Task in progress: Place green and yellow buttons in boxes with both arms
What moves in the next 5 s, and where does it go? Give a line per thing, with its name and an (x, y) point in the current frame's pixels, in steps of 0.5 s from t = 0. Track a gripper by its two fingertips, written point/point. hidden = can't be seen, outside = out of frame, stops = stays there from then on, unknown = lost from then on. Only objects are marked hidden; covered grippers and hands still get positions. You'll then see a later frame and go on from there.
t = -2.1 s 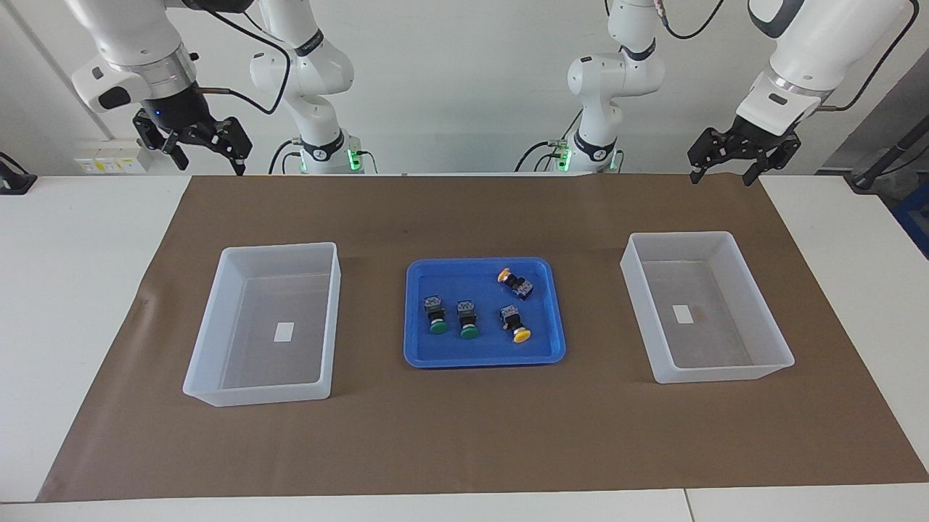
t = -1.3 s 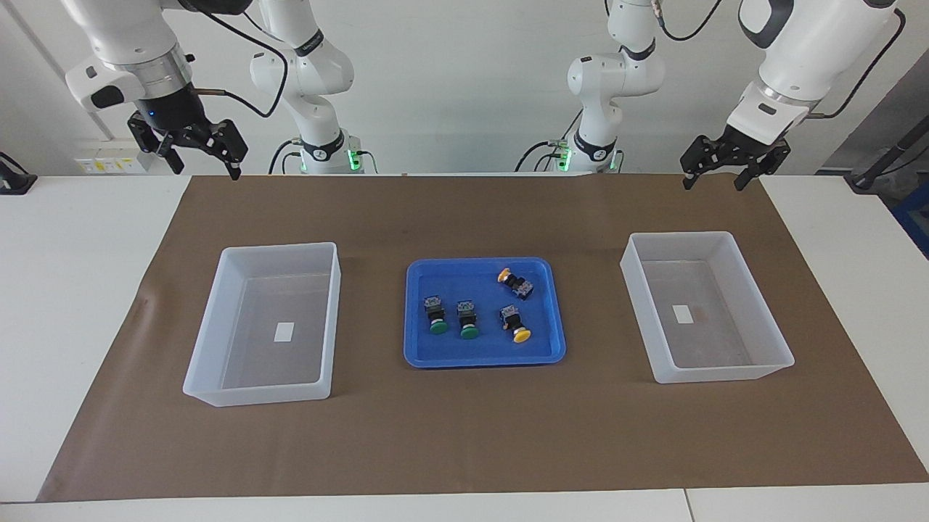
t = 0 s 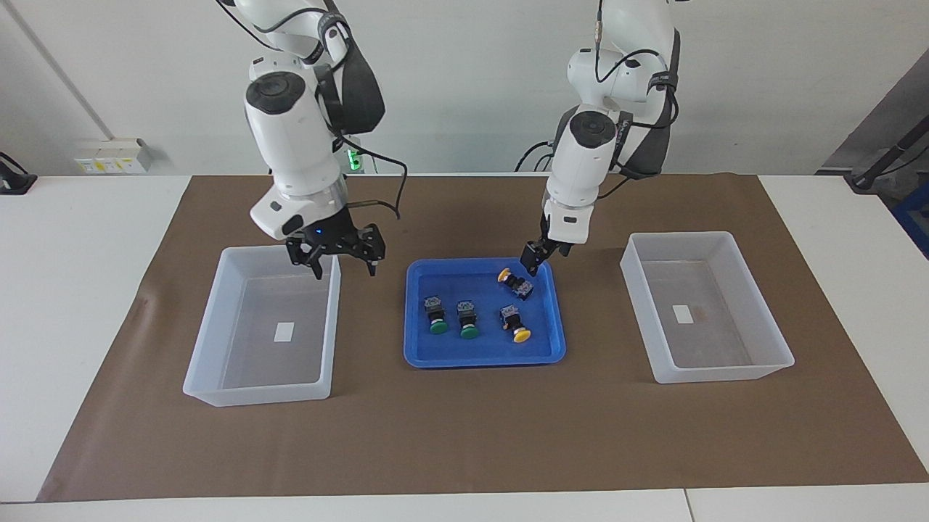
green button: (436, 315) (436, 315) (436, 315) (436, 315) (436, 315) (436, 315) (429, 308) (340, 291) (258, 300) (249, 315) (261, 323)
yellow button: (515, 283) (515, 283) (515, 283) (518, 284) (577, 278) (669, 287) (733, 293) (724, 322) (709, 332) stops
robot's left gripper: (532, 276)/(561, 257) (515, 298)/(540, 277) (514, 296)/(529, 282) (518, 295)/(529, 286) (575, 284)/(588, 276) (668, 295)/(682, 288) (738, 297)/(756, 294) (720, 331)/(739, 330) (703, 335)/(737, 333) (700, 320)/(746, 317) (592, 310)/(633, 300)
robot's right gripper: (324, 276)/(373, 273) (380, 313)/(424, 307) (400, 319)/(440, 310) (412, 316)/(448, 307) (425, 319)/(452, 311) (423, 320)/(447, 314) (423, 314)/(440, 309) (332, 290)/(352, 288) (241, 297)/(260, 296) (247, 320)/(265, 318) (234, 319)/(273, 316)

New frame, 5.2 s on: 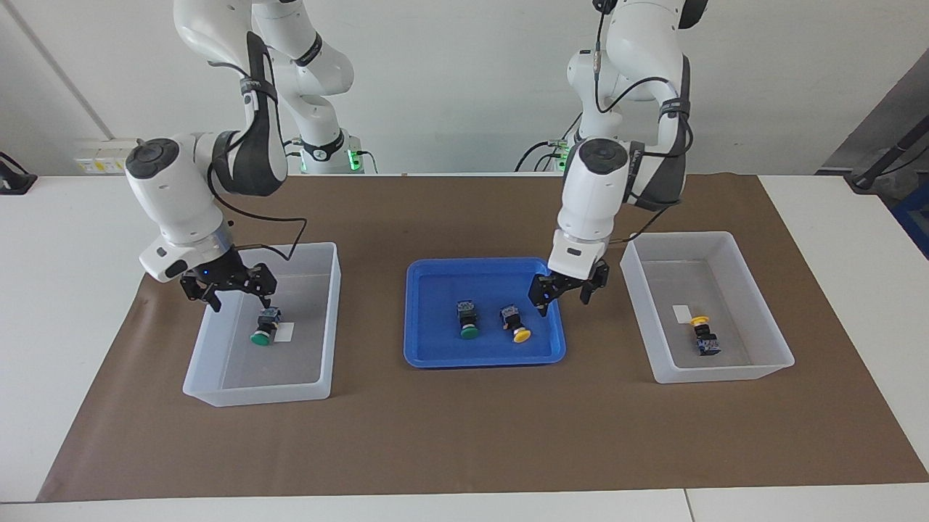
green button: (467, 319) (467, 319) (467, 319) (467, 319) (467, 319) (467, 319) (467, 319) (434, 304) (352, 289) (294, 291) (285, 305)
yellow button: (515, 323) (515, 323) (519, 321) (548, 316) (626, 321) (704, 326) (690, 333) (682, 335) stops
robot's left gripper: (546, 314)/(584, 303) (512, 339)/(546, 326) (511, 331)/(526, 326) (540, 319)/(553, 314) (635, 318)/(649, 313) (708, 333)/(723, 329) (685, 342)/(699, 339) (673, 343)/(705, 336) (684, 310)/(726, 301) (696, 256)/(741, 246) (712, 204)/(765, 200)
robot's right gripper: (221, 309)/(266, 305) (203, 254)/(252, 256) (209, 225)/(260, 227) (282, 251)/(332, 250) (389, 302)/(434, 300) (443, 322)/(483, 317) (445, 323)/(478, 320) (444, 314)/(462, 314) (345, 277)/(366, 279) (279, 296)/(299, 298) (275, 306)/(295, 307)

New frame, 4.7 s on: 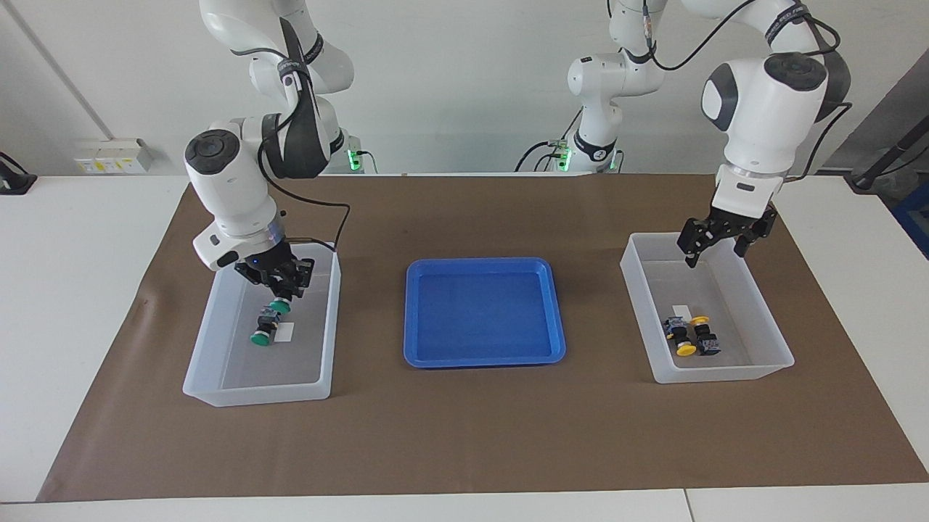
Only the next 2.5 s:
green button: (283, 294) (285, 312) stops
robot's left gripper: (706, 227)/(755, 220) (709, 196)/(762, 192) (711, 195)/(763, 191) stops
robot's right gripper: (279, 303)/(298, 305) (268, 305)/(299, 307) (237, 293)/(283, 297) (203, 226)/(254, 231) (189, 179)/(243, 185) (191, 181)/(244, 187)

